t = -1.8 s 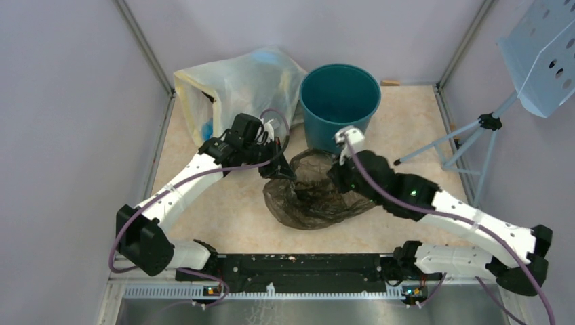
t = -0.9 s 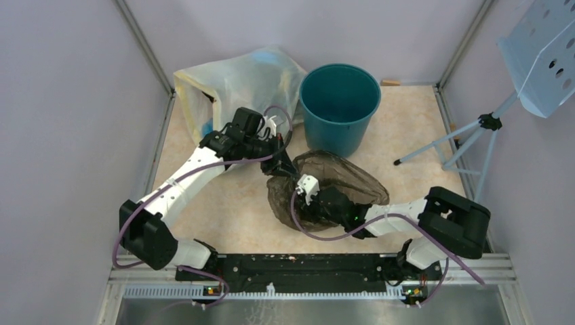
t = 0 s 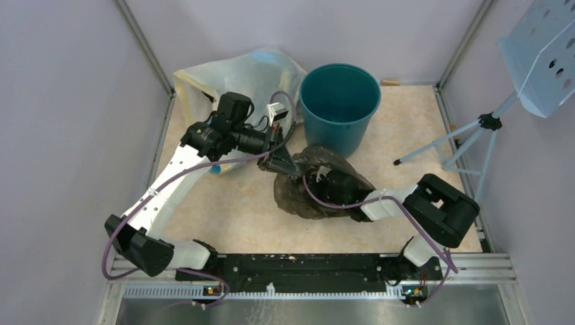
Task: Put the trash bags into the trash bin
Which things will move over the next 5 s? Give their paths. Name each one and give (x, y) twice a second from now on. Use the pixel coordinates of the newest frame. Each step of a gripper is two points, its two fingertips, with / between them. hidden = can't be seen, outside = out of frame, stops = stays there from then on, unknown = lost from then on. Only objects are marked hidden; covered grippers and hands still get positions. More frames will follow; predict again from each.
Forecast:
dark translucent trash bag: (323, 183) (325, 179) (323, 175) (320, 171) (321, 171) (316, 173) (313, 159) (312, 128) (317, 82) (323, 61) (325, 61)
robot's left gripper: (301, 173)/(301, 173) (299, 162)/(299, 162) (302, 150)/(302, 150) (294, 138)/(294, 138) (288, 144)/(288, 144) (284, 149)/(284, 149) (281, 150)/(281, 150) (257, 121)/(257, 121) (266, 75)/(266, 75) (283, 48)/(283, 48) (287, 52)/(287, 52)
robot's right gripper: (302, 193)/(302, 193) (311, 190)/(311, 190) (312, 184)/(322, 178) (313, 187)/(326, 174) (356, 157)/(381, 151) (350, 181)/(372, 183) (353, 178)/(353, 178) (350, 99)/(351, 99) (366, 38)/(366, 38) (368, 30)/(369, 30) (371, 39)/(372, 39)

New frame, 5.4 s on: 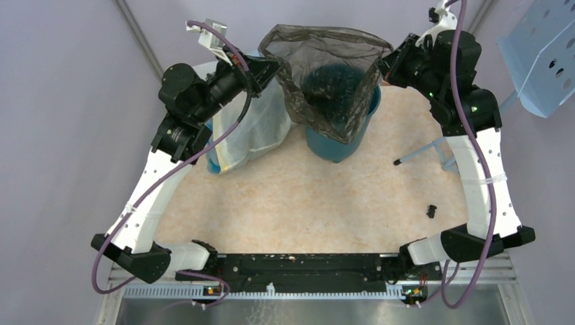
dark translucent trash bag: (328, 77) (340, 73) (348, 69) (349, 69) (345, 73) (346, 73) (348, 72) (349, 73) (349, 75) (349, 77) (343, 80)
robot's left gripper: (282, 60)/(282, 60) (305, 66)/(305, 66) (325, 42)/(325, 42) (331, 58)/(331, 58) (327, 65)/(327, 65) (325, 58)/(325, 58) (326, 56)/(326, 56) (326, 67)/(326, 67) (320, 84)/(320, 84) (317, 93)/(317, 93) (300, 93)/(300, 93)
robot's right gripper: (377, 62)/(378, 62) (396, 63)/(396, 63) (405, 63)/(405, 63) (396, 57)/(406, 62) (379, 52)/(403, 59) (325, 83)/(344, 75) (320, 112)/(327, 109) (327, 112)/(337, 108) (326, 110)/(349, 100) (370, 96)/(388, 97) (362, 109)/(380, 118)

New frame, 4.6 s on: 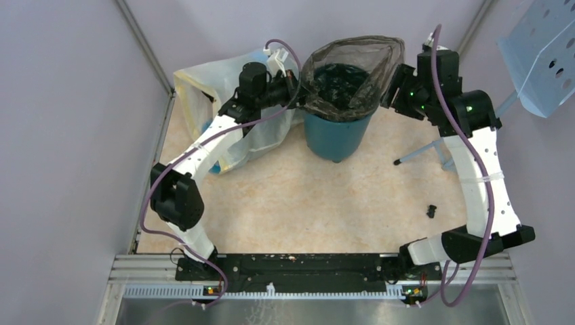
dark translucent trash bag: (349, 77) (341, 82) (341, 84) (340, 89) (341, 92) (341, 90) (340, 90) (341, 91) (342, 91) (340, 96) (333, 101)
robot's left gripper: (316, 97)/(316, 97) (293, 92)/(293, 92) (291, 101)/(291, 101) (289, 105)/(289, 105) (292, 115)/(292, 115) (285, 113)/(296, 109) (265, 105)/(284, 101) (279, 77)/(299, 84) (296, 77)/(296, 77) (303, 77)/(303, 77) (308, 83)/(308, 83)
robot's right gripper: (380, 100)/(399, 106) (359, 105)/(376, 114) (359, 102)/(367, 107) (369, 127)/(370, 127) (371, 126)/(377, 129) (375, 108)/(389, 113) (380, 86)/(397, 92) (387, 84)/(390, 85) (395, 85)/(395, 85) (388, 95)/(389, 96) (367, 109)/(368, 109)

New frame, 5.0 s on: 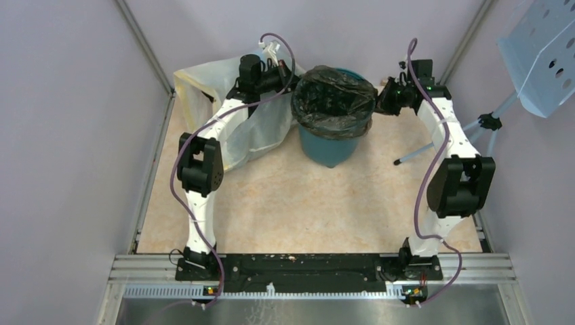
dark translucent trash bag: (333, 101) (311, 134) (314, 142) (314, 139) stops
teal trash bin: (332, 116) (313, 143) (313, 148) stops
robot's left gripper: (308, 84)/(308, 84) (303, 99)/(303, 99) (288, 102)/(298, 100) (272, 104)/(290, 101) (270, 101)/(287, 99) (281, 103)/(287, 102) (283, 105)/(286, 105) stops
robot's right gripper: (367, 109)/(368, 109) (351, 149)/(353, 150) (360, 135)/(375, 137) (328, 115)/(348, 106) (325, 120)/(334, 113) (338, 107)/(339, 107) (347, 104)/(347, 103) (343, 105)/(352, 105) (347, 100)/(364, 96) (360, 113)/(360, 113) (365, 120)/(365, 120)

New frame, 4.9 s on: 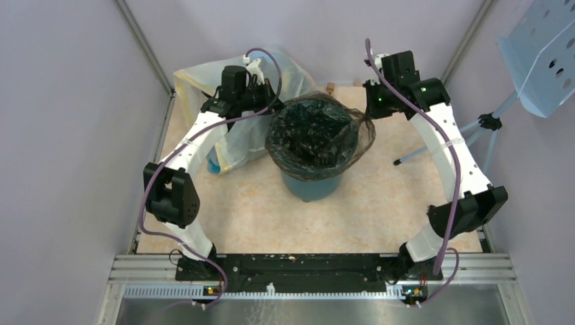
dark translucent trash bag: (318, 136) (315, 140) (315, 142) (317, 142) (317, 142) (316, 143) stops
robot's left gripper: (286, 107)/(286, 107) (286, 114)/(286, 114) (284, 124)/(284, 124) (256, 117)/(271, 113) (251, 156)/(261, 148) (266, 177)/(270, 168) (270, 179)/(272, 167) (281, 180)/(283, 170) (285, 169)/(285, 169) (282, 185)/(282, 185) (277, 179)/(278, 178)
robot's right gripper: (366, 114)/(367, 114) (355, 146)/(355, 146) (370, 145)/(372, 145) (367, 145)/(382, 150) (362, 153)/(369, 158) (357, 155)/(357, 155) (351, 162)/(351, 162) (349, 163)/(350, 163) (349, 163)/(349, 163) (347, 167)/(347, 168) (358, 156)/(366, 161)

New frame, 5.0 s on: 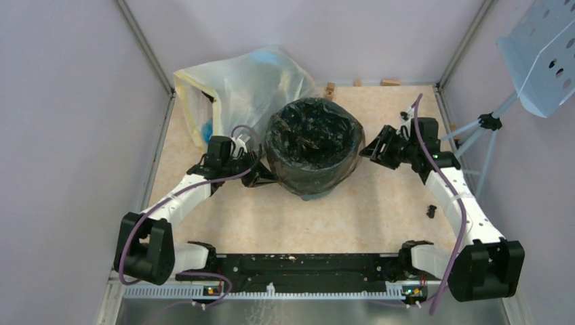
robot's left gripper: (277, 179)/(278, 178) (264, 179)/(268, 175) (264, 159)/(268, 150) (273, 155)/(273, 153) (271, 162)/(271, 162) (270, 162)/(270, 162) (270, 163)/(270, 163) (270, 159)/(270, 159) (270, 158)/(270, 158) (270, 150)/(270, 149) (270, 148)/(270, 147)
robot's right gripper: (361, 153)/(370, 158) (361, 133)/(370, 140) (360, 123)/(364, 129) (351, 135)/(352, 136) (353, 149)/(353, 150) (371, 118)/(381, 123) (323, 122)/(323, 122) (309, 159)/(309, 159) (316, 176)/(316, 176) stops

